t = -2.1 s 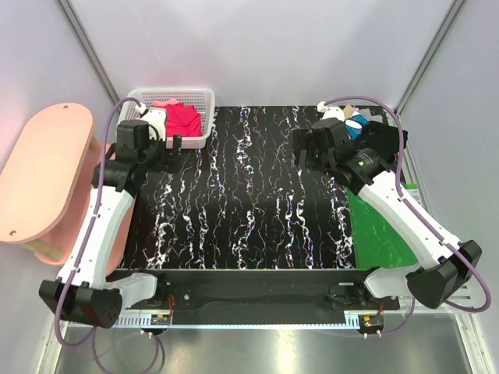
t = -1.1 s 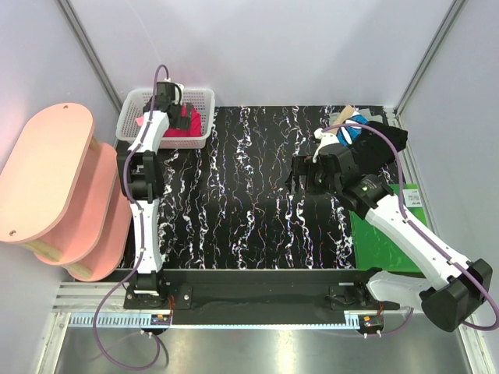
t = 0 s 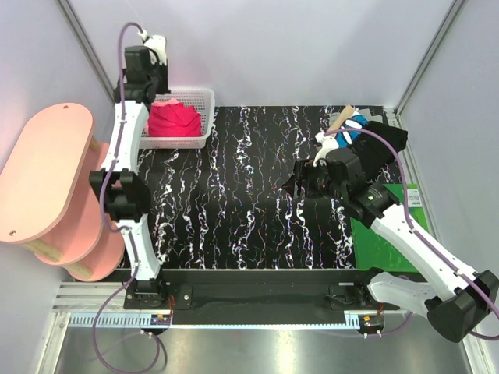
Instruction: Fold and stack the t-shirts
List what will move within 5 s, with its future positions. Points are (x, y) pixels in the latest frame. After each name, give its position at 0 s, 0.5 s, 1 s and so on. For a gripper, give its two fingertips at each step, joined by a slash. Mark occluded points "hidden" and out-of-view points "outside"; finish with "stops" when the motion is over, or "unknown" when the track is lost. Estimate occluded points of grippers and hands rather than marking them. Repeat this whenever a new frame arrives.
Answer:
red t-shirt: (175, 122) (175, 122) (175, 123) (175, 123) (174, 120) (180, 131) (207, 195) (220, 202) (242, 194) (238, 218) (232, 221)
robot's left gripper: (165, 82)/(165, 82) (169, 111)/(190, 115) (164, 116)/(186, 121) (172, 121)/(180, 123) (177, 123)/(177, 123) (164, 74)/(164, 74) (189, 142)/(189, 142) (209, 150)/(209, 150) (242, 144)/(242, 144) (179, 195)/(180, 196) (170, 183)/(191, 198)
robot's right gripper: (283, 186)/(301, 183) (284, 190)/(302, 187) (281, 190)/(300, 187) (280, 189)/(299, 187) (282, 188)/(299, 186) (285, 191)/(301, 188) (288, 190)/(303, 187) (288, 191)/(303, 188) (292, 189)/(308, 186) (286, 195)/(305, 192) (280, 211)/(297, 210)

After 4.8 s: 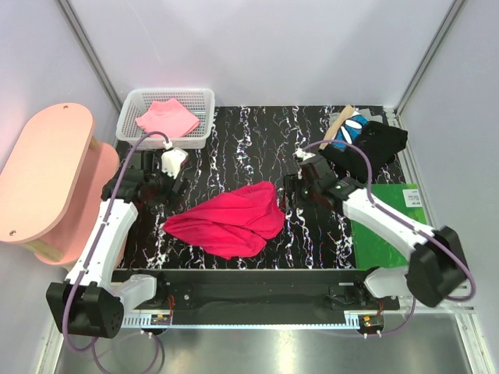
red t-shirt: (232, 221) (232, 221) (232, 221) (232, 221) (237, 215) (268, 197) (282, 192) (260, 194) (240, 196) (261, 188) (273, 185)
robot's left gripper: (160, 185)/(182, 199) (188, 192)/(204, 207) (187, 199)/(202, 212) (186, 204)/(201, 217) (195, 207)/(208, 221) (203, 202)/(216, 217) (235, 196)/(244, 214) (180, 158)/(199, 166) (177, 174)/(194, 182) (200, 174)/(211, 185) (232, 214)/(241, 231)
robot's right gripper: (282, 205)/(299, 203) (272, 212)/(287, 211) (273, 217)/(286, 217) (279, 218)/(279, 218) (278, 180)/(278, 180) (301, 136)/(301, 136) (301, 140)/(301, 140) (253, 133)/(253, 133) (233, 109)/(233, 109) (282, 89)/(282, 89) (278, 93)/(278, 93)

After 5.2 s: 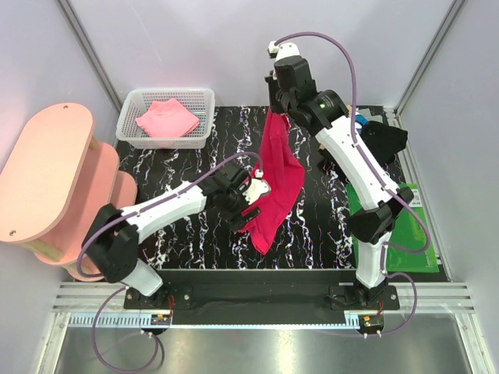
red t-shirt: (272, 187) (271, 191) (271, 190) (271, 190) (268, 189) (250, 181) (234, 168) (233, 199) (231, 224) (240, 217) (240, 209)
robot's left gripper: (232, 209)/(243, 228) (243, 201)/(252, 215) (245, 207)/(253, 219) (245, 214)/(251, 223) (247, 220)/(247, 220) (182, 148)/(182, 148) (123, 144)/(123, 144) (60, 153)/(60, 153) (115, 165)/(115, 165) (149, 161)/(149, 161) (154, 158)/(154, 158)
robot's right gripper: (275, 98)/(275, 98) (274, 111)/(274, 111) (277, 107)/(277, 107) (276, 108)/(276, 108) (277, 111)/(277, 111) (286, 103)/(286, 103) (330, 100)/(330, 100) (363, 165)/(363, 165) (342, 163)/(342, 163) (315, 166)/(315, 166) (310, 139)/(313, 140)

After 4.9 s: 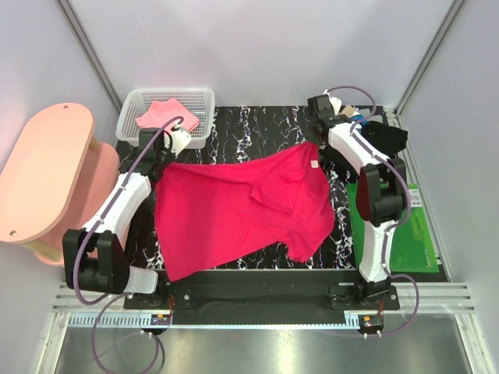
red t-shirt: (240, 209) (239, 206) (239, 205) (236, 203) (229, 210) stops
robot's left gripper: (154, 159)/(154, 159) (154, 158)/(154, 158) (153, 147)/(153, 147) (151, 140)/(151, 140) (150, 140)/(150, 140) (147, 142)/(147, 142) (148, 146)/(148, 146) stops
robot's right gripper: (313, 141)/(313, 141) (308, 153)/(324, 157) (302, 200)/(314, 202) (306, 218)/(314, 219) (296, 246)/(306, 246) (274, 223)/(284, 224) (268, 220)/(276, 220) (266, 219)/(273, 220) (269, 221)/(271, 221) (270, 210)/(270, 210) (290, 163)/(290, 163)

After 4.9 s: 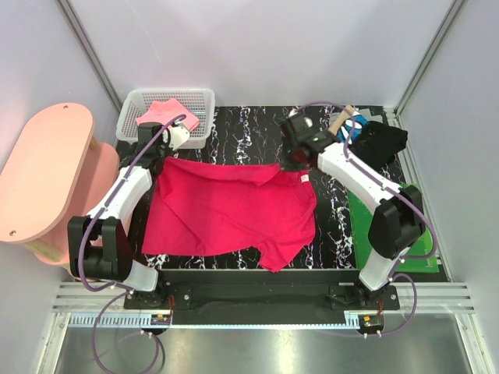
red t-shirt: (231, 210) (235, 197) (235, 193) (233, 192) (233, 192) (233, 195) (235, 199) (236, 210) (234, 209) (238, 200) (256, 199)
robot's left gripper: (148, 150)/(148, 150) (146, 143)/(146, 143) (146, 132)/(146, 132) (147, 134)/(147, 134) (148, 153)/(148, 153) (146, 153)/(146, 153) (147, 141)/(147, 141) (151, 184)/(151, 184) (148, 169)/(148, 169) (117, 135)/(117, 135) (100, 145)/(100, 145)
robot's right gripper: (284, 169)/(284, 169) (298, 121)/(298, 121) (303, 112)/(303, 112) (309, 120)/(309, 120) (317, 136)/(317, 136) (321, 148)/(321, 148) (335, 124)/(335, 124) (331, 185)/(331, 185) (328, 185)/(328, 185) (356, 148)/(356, 148) (399, 151)/(399, 151)

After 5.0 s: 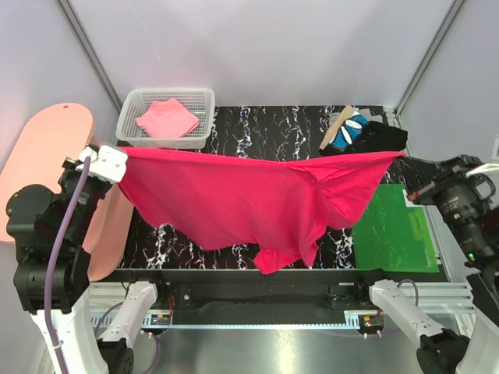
red t-shirt: (257, 199) (238, 204) (232, 201) (229, 192) (229, 208) (229, 212) (228, 212) (229, 212) (239, 205) (248, 199) (248, 199)
robot's left gripper: (98, 145)/(98, 145) (149, 166)/(149, 166) (154, 152)/(154, 152) (150, 142)/(150, 142) (149, 169)/(149, 169) (148, 184)/(152, 189) (153, 169)/(166, 183) (163, 179)/(175, 188) (171, 193)/(181, 204) (180, 210)/(187, 220) (174, 210)/(180, 220)
robot's right gripper: (400, 153)/(400, 153) (348, 130)/(348, 130) (332, 129)/(332, 129) (326, 129)/(326, 129) (316, 166)/(316, 166) (307, 195)/(318, 198) (288, 161)/(299, 164) (282, 178)/(289, 180) (300, 166)/(306, 169) (307, 166)/(315, 168) (298, 211)/(309, 211)

